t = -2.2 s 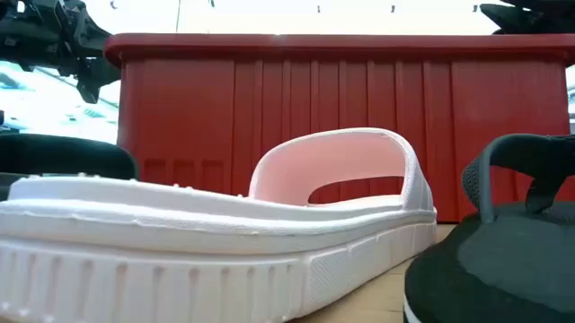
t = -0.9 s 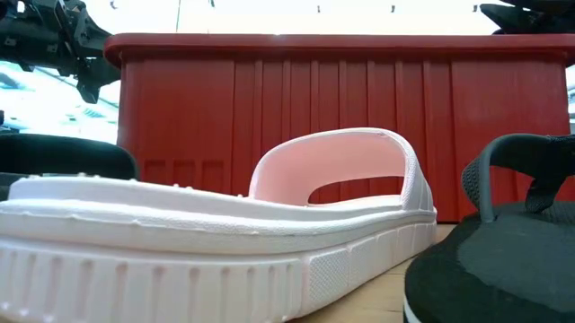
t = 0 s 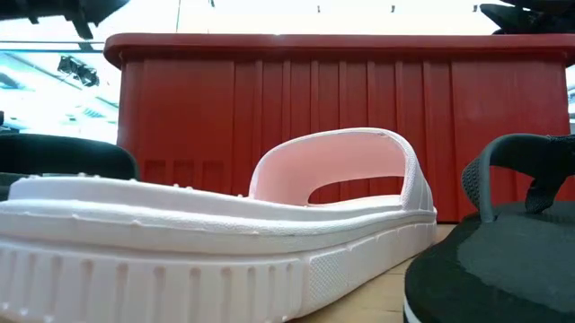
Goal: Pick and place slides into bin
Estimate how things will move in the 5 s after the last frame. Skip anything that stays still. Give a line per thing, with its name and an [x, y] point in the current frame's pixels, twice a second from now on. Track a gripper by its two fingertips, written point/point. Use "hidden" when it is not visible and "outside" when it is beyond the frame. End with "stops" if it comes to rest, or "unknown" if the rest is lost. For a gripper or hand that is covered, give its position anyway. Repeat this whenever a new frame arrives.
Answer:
black flip-flop with grey straps: hidden hidden hidden hidden hidden hidden hidden hidden [63, 145] [111, 82] [187, 38]
left gripper: outside [141, 12]/[147, 8] [106, 62]/[119, 56] [69, 105]/[82, 106] [61, 159]/[79, 160] [66, 174]/[86, 174] [72, 179]/[93, 179] [76, 177]/[84, 177] [73, 143]/[80, 143] [111, 55]/[118, 55] [184, 9]/[190, 8]
right gripper: [481, 7]/[491, 34] [473, 10]/[488, 36] [478, 3]/[492, 34] [482, 8]/[492, 18] outside outside outside outside outside outside outside

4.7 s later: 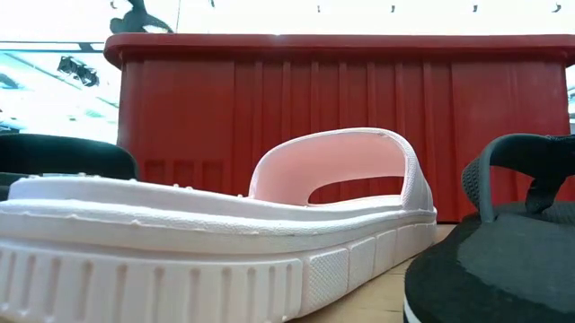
black flip-flop with grey straps: [144, 39] [216, 38] hidden hidden hidden hidden hidden hidden hidden hidden hidden
left gripper: [137, 9]/[144, 9] [216, 9]/[221, 8] [280, 76]/[286, 76] [280, 103]/[286, 103] [273, 130]/[279, 130] [256, 154]/[261, 154] [235, 170]/[243, 170] [225, 172]/[243, 172] [225, 171]/[244, 171] [262, 74]/[286, 66] outside

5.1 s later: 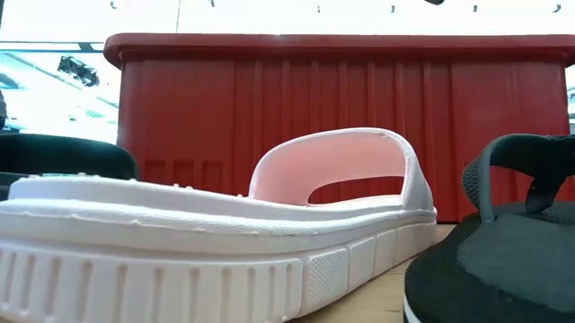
black slide: [58, 181] [58, 181] [58, 181] [58, 181] [57, 184] [65, 108] [235, 4] hidden hidden hidden hidden
left gripper: outside outside outside [65, 118]/[93, 118] [45, 170]/[65, 157] [63, 63]/[75, 54] outside outside outside outside outside

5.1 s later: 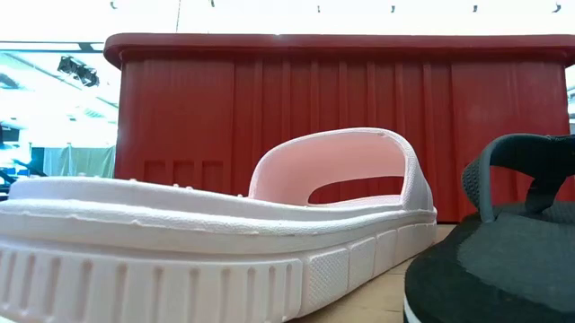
right gripper: outside outside [363, 15]/[368, 25] [341, 94]/[347, 99] [333, 143]/[339, 147] [327, 160]/[341, 165] [325, 152]/[348, 157] [336, 112]/[359, 118] outside outside outside

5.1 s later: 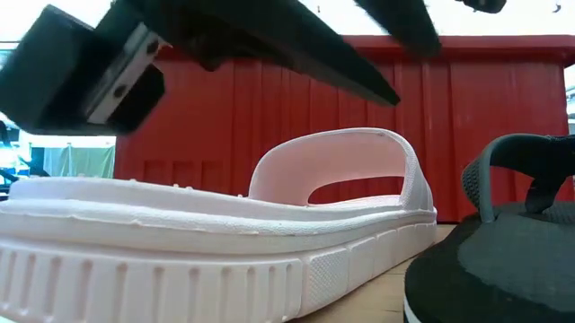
pink slide: [220, 231] [220, 231] [220, 231] [234, 228] [299, 217] [352, 196] [382, 90] hidden [342, 9] hidden hidden
black flip-flop with grey straps: [503, 240] [503, 240] [503, 240] [503, 240] [505, 241] [519, 233] [554, 202] [550, 219] stops
left gripper: [396, 102]/[433, 56] [383, 114]/[416, 74] [369, 125]/[399, 93] [360, 143]/[384, 118] [377, 162]/[391, 147] [437, 173]/[447, 160] outside outside outside [358, 75]/[364, 72] [355, 115]/[361, 112]

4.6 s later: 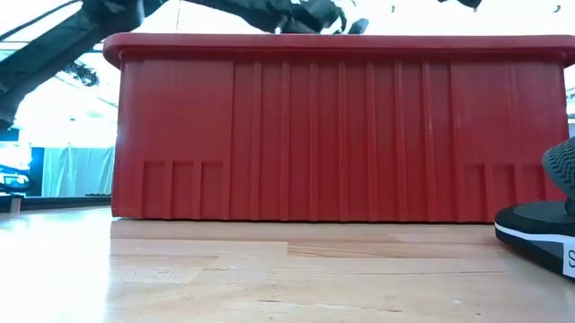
left gripper: [364, 85]/[370, 83] [353, 123]/[359, 120] [340, 147]/[346, 144] [330, 161]/[336, 158] [328, 163]/[334, 161] [337, 157]/[343, 154] [359, 140]/[366, 137] [355, 158]/[361, 155] [349, 164]/[363, 159] [349, 161]/[368, 154] [365, 113]/[386, 104]

